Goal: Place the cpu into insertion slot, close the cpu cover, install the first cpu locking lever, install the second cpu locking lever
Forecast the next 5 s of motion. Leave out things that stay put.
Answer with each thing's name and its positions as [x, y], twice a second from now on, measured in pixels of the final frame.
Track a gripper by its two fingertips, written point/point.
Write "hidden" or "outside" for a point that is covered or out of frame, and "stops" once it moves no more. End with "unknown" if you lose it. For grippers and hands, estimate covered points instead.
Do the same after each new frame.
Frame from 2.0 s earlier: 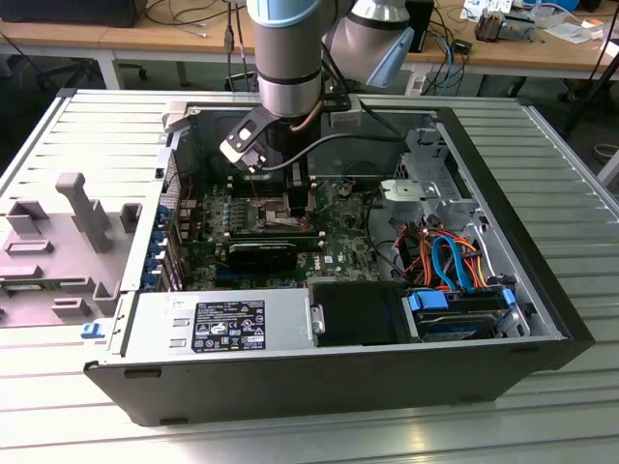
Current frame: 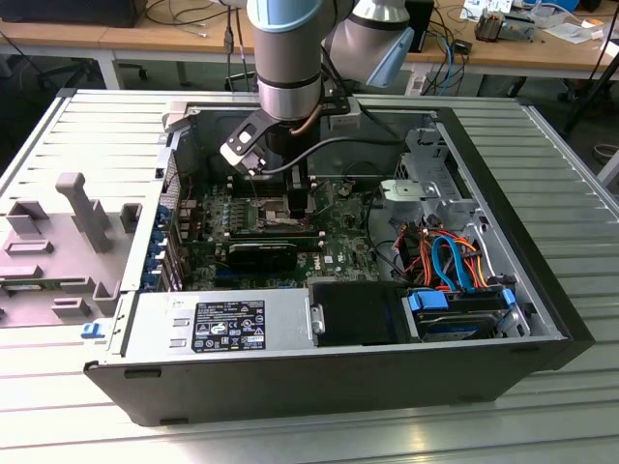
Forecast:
silver CPU chip: [301, 204] [298, 204] [296, 202] [293, 202] [290, 202] stops

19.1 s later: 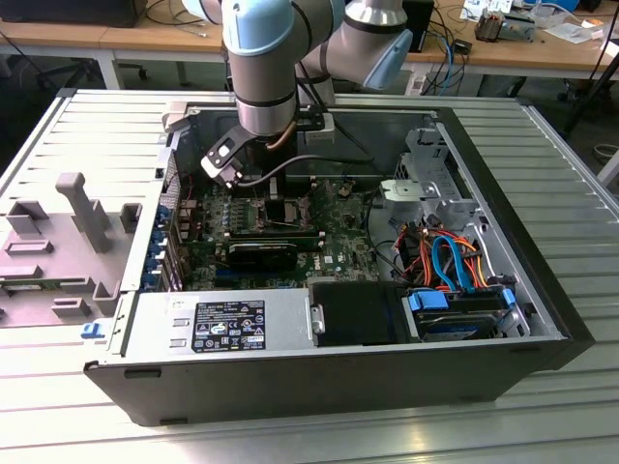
gripper: [279, 226]/[278, 207] [279, 226]/[278, 207] [279, 227]/[278, 205] [279, 223]/[278, 201] [279, 218]/[278, 196] [279, 215]/[278, 201] [281, 210]/[281, 207] [284, 208]/[284, 208] [283, 208]/[283, 208] [284, 203]/[284, 203] [284, 201]/[284, 200]

